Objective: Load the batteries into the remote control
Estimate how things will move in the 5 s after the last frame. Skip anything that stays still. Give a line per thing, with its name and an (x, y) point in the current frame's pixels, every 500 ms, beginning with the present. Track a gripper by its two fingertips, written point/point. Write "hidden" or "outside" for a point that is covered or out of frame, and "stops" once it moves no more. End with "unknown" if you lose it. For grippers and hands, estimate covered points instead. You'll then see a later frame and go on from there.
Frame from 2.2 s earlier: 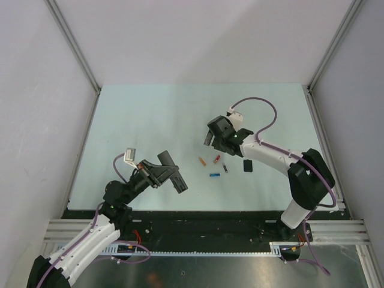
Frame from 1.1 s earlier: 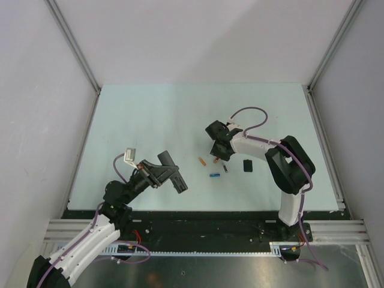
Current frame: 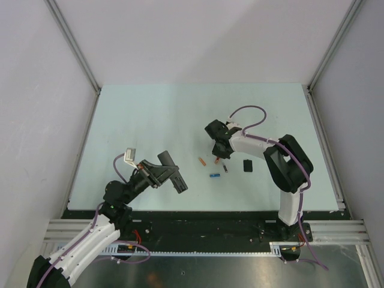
black remote control: (172, 172) (175, 172) (186, 163) (190, 158) (191, 158) stops
red battery: (217, 159) (213, 148) (215, 162) (203, 168) (198, 171) stops
robot's left gripper: (178, 166)/(178, 166) (180, 167)/(181, 167) (191, 158)/(192, 158) (196, 152)/(196, 151) stops
robot's right gripper: (220, 156)/(220, 156) (213, 140)/(213, 140) (214, 154)/(214, 154) (200, 165)/(200, 165) (197, 160)/(197, 160) (195, 161)/(195, 161) (195, 162)/(195, 162) (195, 166)/(195, 166) (195, 169)/(195, 169) (194, 171)/(197, 169) (191, 173)/(199, 169)

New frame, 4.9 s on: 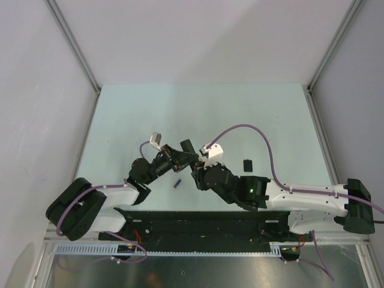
black remote control: (192, 160) (192, 159) (192, 159) (192, 159) (190, 152) (188, 150) stops
red battery: (196, 172) hidden hidden (199, 170) (197, 164) stops
robot's left gripper: (198, 155)/(198, 154) (197, 154)/(197, 153) (197, 154)/(197, 153) (197, 154)/(197, 153) (193, 147)/(193, 146) (192, 144)/(193, 144) stops
robot's right gripper: (193, 173)/(199, 170) (187, 174)/(201, 168) (186, 172)/(203, 165) (197, 160)/(215, 156) (200, 160)/(212, 167) (194, 158)/(205, 168) (193, 157)/(204, 166) (192, 156)/(202, 164) (192, 156)/(201, 164) (192, 156)/(200, 163) (192, 156)/(198, 162)

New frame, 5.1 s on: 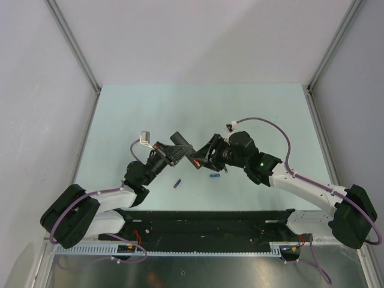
black remote control: (187, 150) (187, 150) (186, 149) (191, 154) (194, 160) (194, 161) (194, 161) (193, 160) (191, 160) (177, 169) (170, 169)
red battery: (196, 162) (196, 162) (195, 161) (196, 166) (197, 172) (196, 174) (196, 174) (195, 173) (193, 173) (181, 181) (176, 182)
robot's left gripper: (190, 145)/(191, 144) (190, 144)/(190, 144) (190, 144)/(190, 144) (190, 146)/(190, 145) (199, 156)/(199, 155) (199, 156)/(199, 156) (199, 156)/(198, 155) (198, 156)/(198, 155) (197, 155)/(196, 155) (181, 163)/(180, 162) (176, 164)/(176, 164)
robot's right gripper: (192, 156)/(198, 162) (192, 157)/(197, 162) (191, 158)/(198, 164) (195, 161)/(206, 166) (198, 169)/(209, 169) (197, 171)/(206, 172) (194, 172)/(200, 172) (194, 174)/(197, 174) (197, 166)/(207, 166) (214, 162)/(225, 162) (199, 159)/(209, 155)

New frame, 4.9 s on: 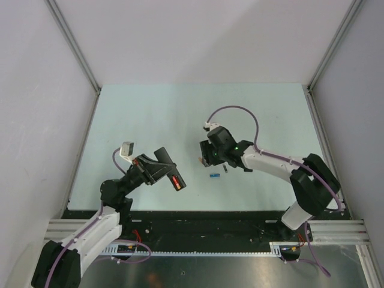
black remote control: (170, 169) (172, 169) (172, 169) (173, 169) (174, 164) (181, 159) (190, 158) stops
red battery: (176, 182) (177, 182) (177, 182) (178, 182) (180, 176) (186, 171) (194, 169) stops
orange battery: (202, 161) hidden hidden hidden (206, 160) (205, 165) (201, 172) stops
robot's left gripper: (175, 163)/(175, 164) (177, 164)/(176, 164) (177, 164)/(176, 164) (177, 164)/(177, 164) (177, 160)/(177, 160) (185, 149)/(185, 148) (194, 153)/(194, 152) (195, 153)/(195, 152) (195, 155)/(195, 154) stops
robot's right gripper: (204, 161)/(214, 158) (201, 163)/(208, 159) (205, 164)/(208, 162) (207, 162)/(207, 162) (213, 162)/(213, 162) (206, 170)/(206, 170) (206, 177)/(206, 177) stops

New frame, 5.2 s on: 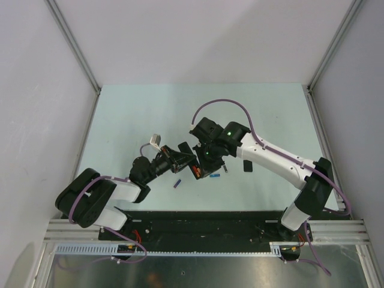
robot's right gripper: (204, 175)/(204, 175) (203, 173)/(203, 173) (201, 173)/(207, 171) (199, 170)/(208, 167) (208, 169)/(222, 163) (202, 175)/(212, 166) (201, 175)/(209, 167) (199, 173)/(205, 166) (198, 172)/(203, 167) (197, 171)/(200, 168) (196, 170)/(198, 168)

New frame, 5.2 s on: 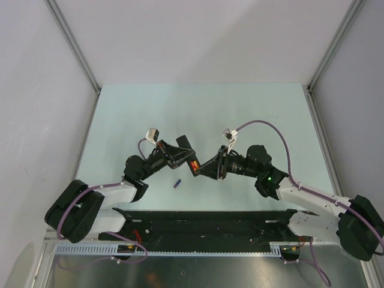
black remote control: (189, 155) (189, 156) (191, 159) (192, 162) (188, 167) (187, 170) (187, 172) (187, 172) (187, 172) (191, 170) (196, 167)
red battery: (193, 167) (193, 167) (195, 171) (195, 174) (191, 179) (190, 182) (189, 184) (189, 184) (189, 184) (194, 181) (199, 179)
orange battery: (196, 166) (196, 166) (198, 170) (198, 174) (194, 178) (193, 181) (192, 183) (192, 184) (192, 184) (197, 181) (202, 178)
black battery cover: hidden hidden hidden hidden (248, 166) (248, 166) (248, 166) (248, 166) (248, 166) (240, 162) (233, 159)
robot's left gripper: (195, 151)/(194, 151) (195, 151)/(194, 150) (197, 155)/(197, 155) (197, 156)/(196, 155) (193, 162)/(193, 162) (192, 165)/(192, 165) (191, 168)/(191, 167) (191, 168)/(191, 167) (191, 168)/(191, 167) (191, 168)/(191, 167) (201, 162)/(201, 161)
robot's right gripper: (196, 169)/(198, 168) (196, 169)/(198, 168) (196, 166)/(200, 164) (201, 166)/(207, 163) (240, 159)/(255, 160) (241, 168)/(255, 168) (241, 169)/(253, 170) (244, 168)/(253, 168) (244, 168)/(251, 168) (244, 167)/(251, 168) (230, 162)/(237, 161)

